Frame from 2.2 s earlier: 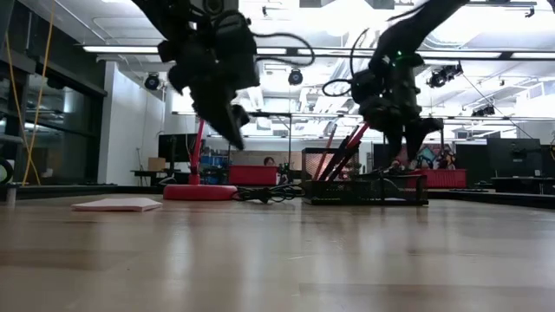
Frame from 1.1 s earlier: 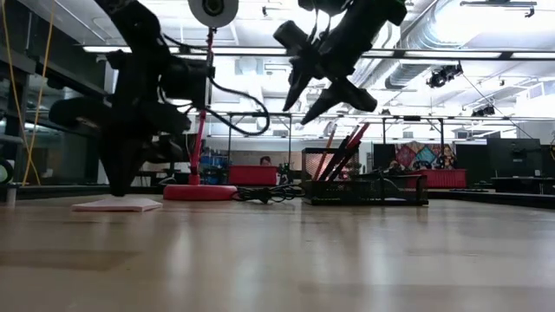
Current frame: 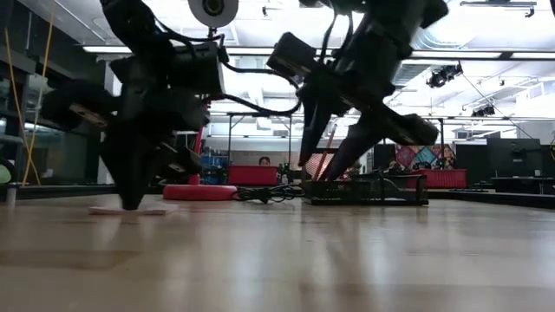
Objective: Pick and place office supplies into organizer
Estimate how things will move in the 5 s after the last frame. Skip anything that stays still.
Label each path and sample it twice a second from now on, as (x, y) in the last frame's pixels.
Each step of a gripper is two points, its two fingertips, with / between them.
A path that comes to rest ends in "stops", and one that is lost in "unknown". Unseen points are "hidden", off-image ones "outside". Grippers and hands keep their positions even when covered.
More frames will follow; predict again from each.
pink sticky note pad: (133, 209) (172, 208) (172, 208) (181, 209) (183, 209) (183, 209) (180, 209) (172, 208) (165, 201) (168, 198) (240, 175)
robot's left gripper: (134, 216)/(134, 216) (172, 189)/(172, 189) (145, 208)/(145, 208) (150, 206)/(150, 206) (148, 205)/(148, 205) (150, 204)/(150, 204) (151, 203)/(151, 203) (148, 202)/(148, 202) (139, 218)/(139, 218) (143, 217)/(143, 217) (166, 176)/(156, 175)
robot's right gripper: (303, 168)/(327, 181) (297, 190)/(317, 212) (269, 175)/(285, 192) (262, 172)/(278, 190) (229, 196)/(247, 216) (234, 198)/(254, 215) (215, 202)/(235, 220) (196, 194)/(213, 213) (176, 178)/(190, 199) (183, 189)/(184, 191) (239, 185)/(239, 185)

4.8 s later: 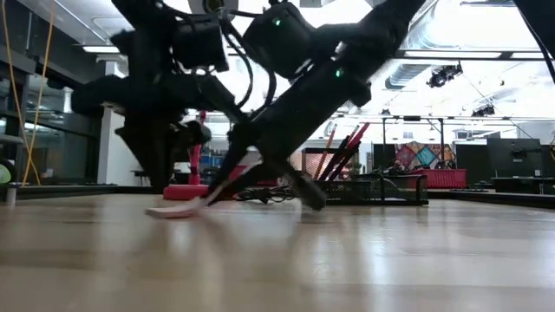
pink sticky note pad: (201, 198) (299, 139) (395, 102) (404, 122) (391, 145) (376, 169) (376, 179) (385, 182) (388, 197) stops
robot's left gripper: (164, 190)/(160, 190) (171, 168)/(157, 168) (216, 131)/(205, 125) (239, 48)/(232, 37) (204, 29)/(196, 14) (199, 25)/(191, 9) (199, 24)/(190, 8) (198, 24)/(190, 8) (198, 24)/(189, 7) (198, 23)/(188, 7) (201, 34)/(193, 19)
robot's right gripper: (207, 205)/(207, 205) (299, 120)/(299, 120) (396, 90)/(396, 90) (408, 107)/(408, 107) (400, 131)/(400, 131) (379, 158)/(379, 158) (375, 175)/(375, 175) (381, 179)/(395, 185) (379, 159)/(406, 167) (372, 142)/(399, 151) outside/(281, 18)

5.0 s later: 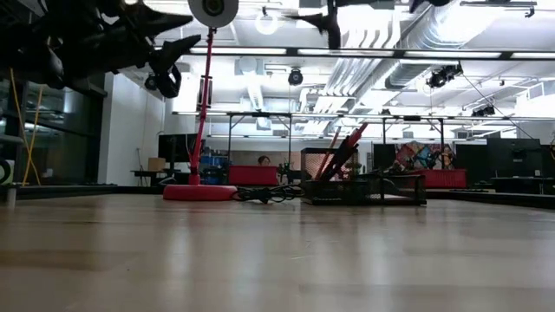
robot's left gripper: (201, 34)/(193, 19) outside outside (162, 36)/(162, 34) (162, 42)/(161, 41) (152, 92)/(151, 92) (145, 80)/(144, 79) (142, 81)/(141, 81) (136, 75)/(133, 74) (146, 69)/(144, 68) (153, 93)/(151, 92)
robot's right gripper: outside/(281, 18) outside/(283, 28) outside outside outside/(421, 17) (436, 3)/(427, 38) (452, 13)/(442, 45) (444, 41)/(442, 65) (460, 21)/(443, 55) (464, 19)/(438, 52) (446, 45)/(429, 68)

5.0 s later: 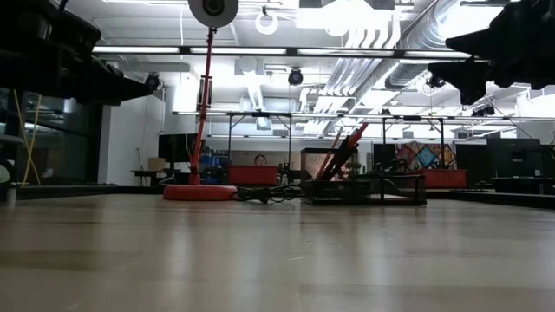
robot's right gripper: (446, 45)/(429, 68) (447, 61)/(430, 87) stops

